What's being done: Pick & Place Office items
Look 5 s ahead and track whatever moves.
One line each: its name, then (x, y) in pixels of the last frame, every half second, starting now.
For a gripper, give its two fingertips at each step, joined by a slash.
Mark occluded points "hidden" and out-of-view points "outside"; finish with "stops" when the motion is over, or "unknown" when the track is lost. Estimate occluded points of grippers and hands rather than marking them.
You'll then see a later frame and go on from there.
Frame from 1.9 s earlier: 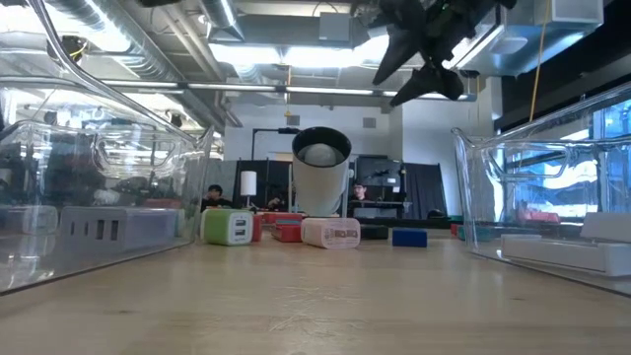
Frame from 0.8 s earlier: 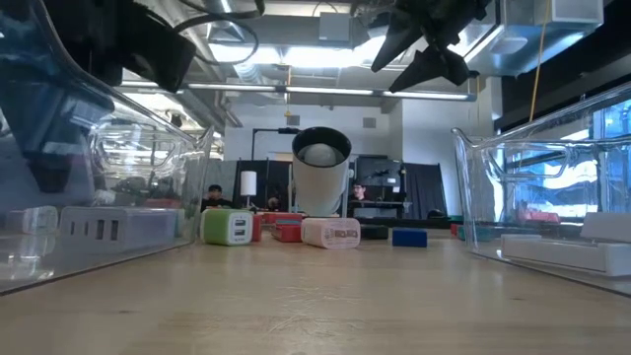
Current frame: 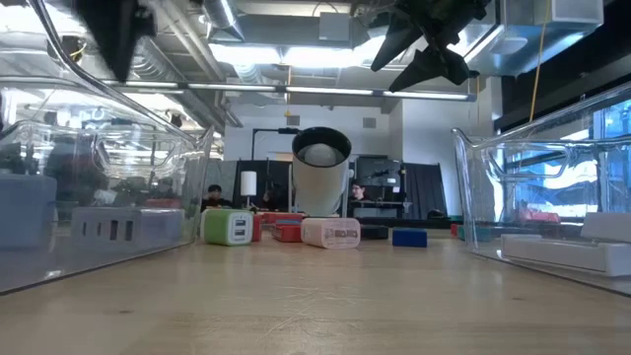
red charger block: (163, 212) (163, 212) (163, 212) (163, 212) (163, 212) (163, 212) (163, 212) (207, 143) (241, 91) hidden hidden
robot's left gripper: (124, 84)/(118, 74) (194, 80)/(209, 79) (192, 130)/(193, 132) (181, 164)/(171, 161) (171, 179)/(162, 176) (170, 203)/(158, 204) (158, 213)/(151, 214) (180, 179)/(181, 180) (266, 28)/(270, 20) outside outside
robot's right gripper: (373, 71)/(390, 91) (373, 72)/(391, 92) (375, 74)/(389, 90) (376, 84)/(388, 95) (377, 90)/(390, 100) (377, 90)/(390, 100) (377, 90)/(390, 101) (376, 90)/(390, 100) (374, 88)/(389, 100) stops

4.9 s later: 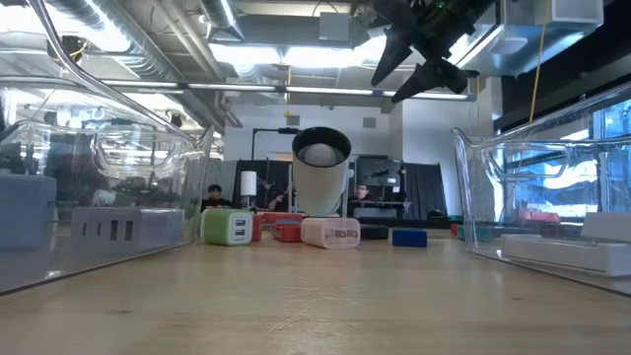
red charger block: hidden hidden hidden (32, 57) (24, 104) (13, 182) (8, 213) stops
robot's left gripper: outside outside outside (42, 43)/(31, 14) outside outside (60, 61)/(21, 21) (120, 53)/(111, 39) (109, 78)/(113, 73) (134, 92)/(152, 96) (93, 121)/(111, 128)

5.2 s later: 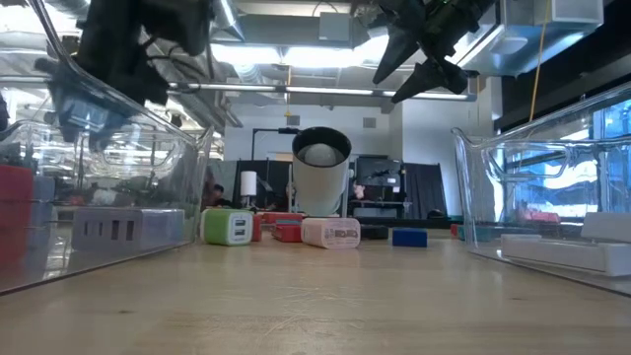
purple and white charger: hidden hidden hidden hidden hidden (55, 187) hidden hidden hidden hidden (9, 67)
robot's left gripper: (68, 143)/(93, 152) (26, 177)/(64, 189) (8, 213)/(53, 221) (19, 226)/(52, 231) (42, 221)/(73, 225) (172, 136)/(193, 124) outside outside outside outside outside

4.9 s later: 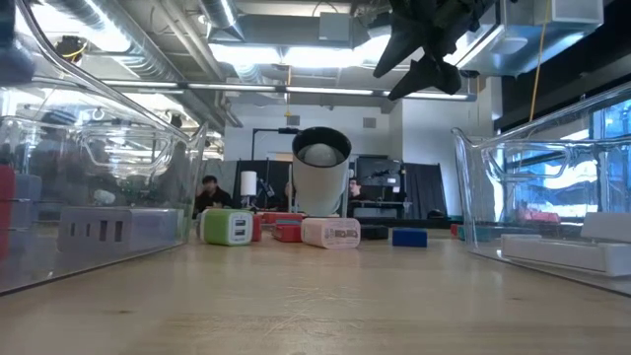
purple and white charger: (10, 59) (8, 97) (34, 104) (49, 109) (35, 226) stops
robot's left gripper: outside outside (18, 121)/(39, 116) (45, 131)/(70, 128) (57, 78)/(91, 58) outside outside outside outside outside outside
robot's right gripper: (375, 77)/(389, 99) (375, 78)/(389, 99) (375, 78)/(389, 99) (376, 78)/(389, 99) (376, 78)/(389, 99) (392, 88)/(404, 108) (462, 141)/(479, 145) (486, 177)/(503, 180) (500, 213)/(512, 214) (511, 245)/(521, 241) (509, 239)/(515, 238)

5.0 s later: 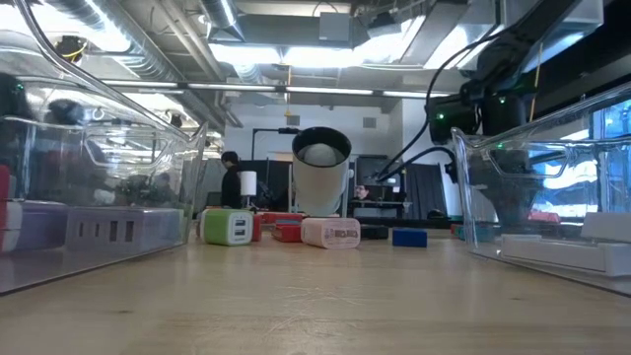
blue flash drive: (514, 232) (479, 168) (470, 77) (464, 23) hidden (586, 83) (575, 149) (590, 208) (609, 266) stops
robot's left gripper: outside outside outside outside outside (263, 7)/outside outside outside outside outside outside
robot's right gripper: (509, 239)/(515, 238) (467, 174)/(480, 178) (402, 21)/(408, 42) outside outside (611, 58)/(598, 107) (624, 165)/(619, 195) (621, 133)/(613, 190) outside/(466, 30) (455, 101)/(471, 112) (463, 145)/(474, 149)

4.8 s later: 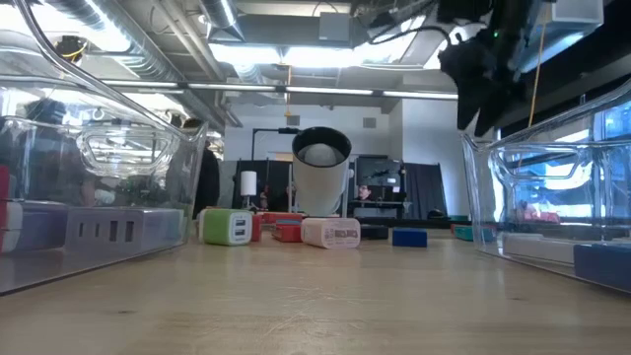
red flash drive: (463, 230) (463, 230) (463, 230) (462, 230) (461, 230) (458, 216) (454, 196) hidden hidden hidden hidden
robot's right gripper: (460, 131)/(478, 138) (471, 180)/(474, 181) (482, 217)/(466, 213) (474, 234)/(459, 229) (467, 234)/(460, 229) (462, 229)/(460, 225) (438, 160)/(441, 159) (393, 31)/(398, 40) outside outside outside

